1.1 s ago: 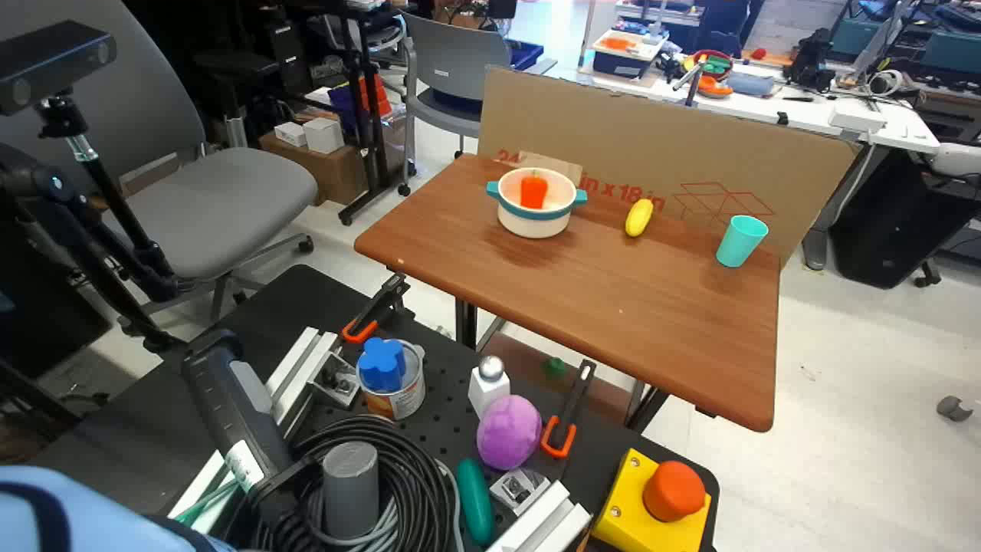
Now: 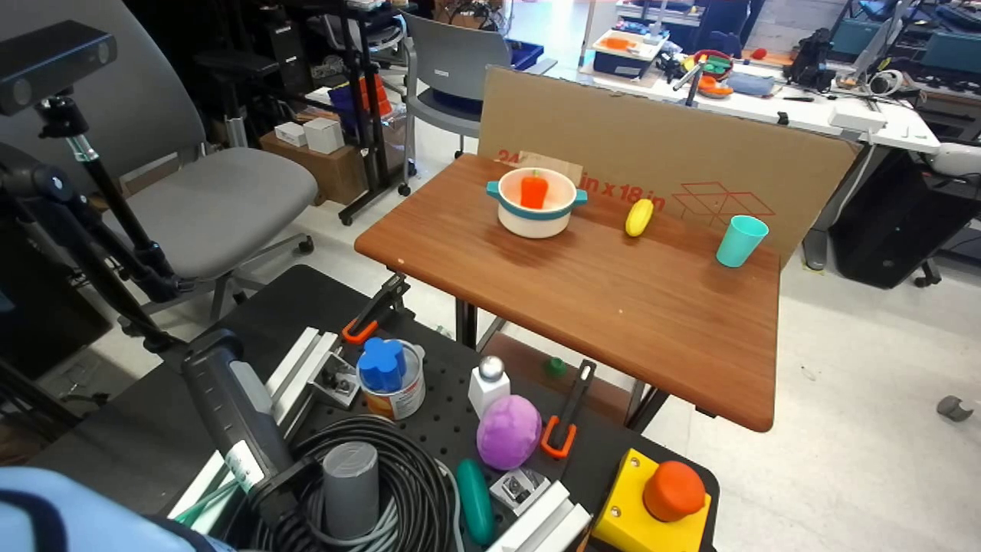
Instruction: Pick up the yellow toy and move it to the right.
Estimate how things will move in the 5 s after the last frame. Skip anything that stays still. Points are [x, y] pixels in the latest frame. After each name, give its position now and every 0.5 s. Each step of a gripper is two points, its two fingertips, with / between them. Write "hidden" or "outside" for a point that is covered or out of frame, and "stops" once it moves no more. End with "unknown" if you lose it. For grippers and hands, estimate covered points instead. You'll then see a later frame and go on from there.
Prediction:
yellow toy corn: [639, 218] [639, 218] [639, 218] [639, 218] [639, 218] [639, 218] [639, 218] [639, 218] [641, 215] [646, 191] [644, 160]
gripper: outside outside [726, 35]/[661, 11] [705, 110]/[650, 87] [701, 164]/[650, 144] [676, 193]/[629, 174] [665, 211]/[619, 192] [666, 227]/[620, 209] [657, 223]/[632, 215] [660, 212]/[643, 208] [644, 141]/[627, 138]

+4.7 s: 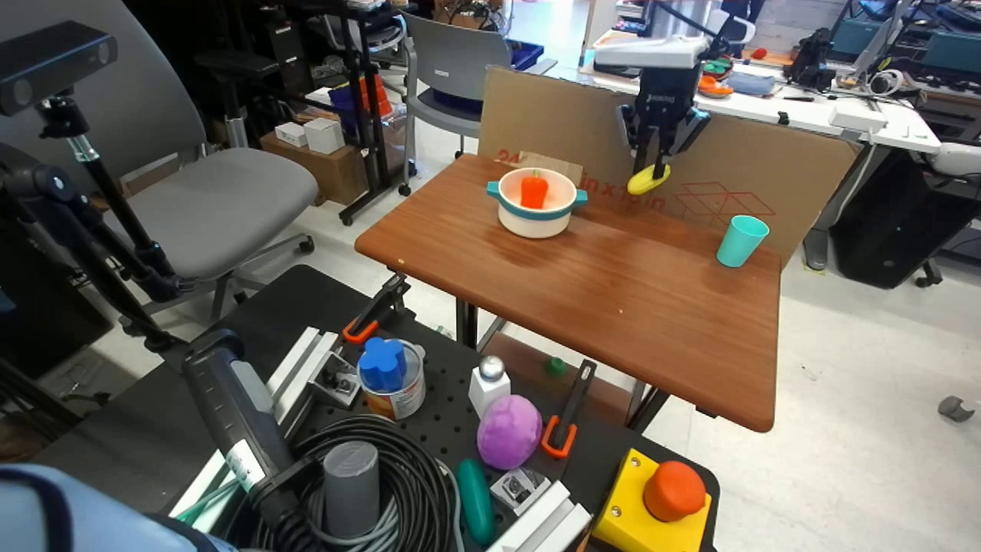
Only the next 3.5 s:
yellow toy corn: [648, 179] [642, 151] [663, 232] [681, 301] [688, 315] [707, 316] [735, 334] [737, 334]
gripper: [656, 178]/[639, 174] [653, 147]/[635, 145] [702, 224]/[680, 221] [691, 303]/[667, 298] [695, 313]/[670, 309] [719, 313]/[693, 310] [749, 331]/[721, 329] [753, 294]/[686, 292]

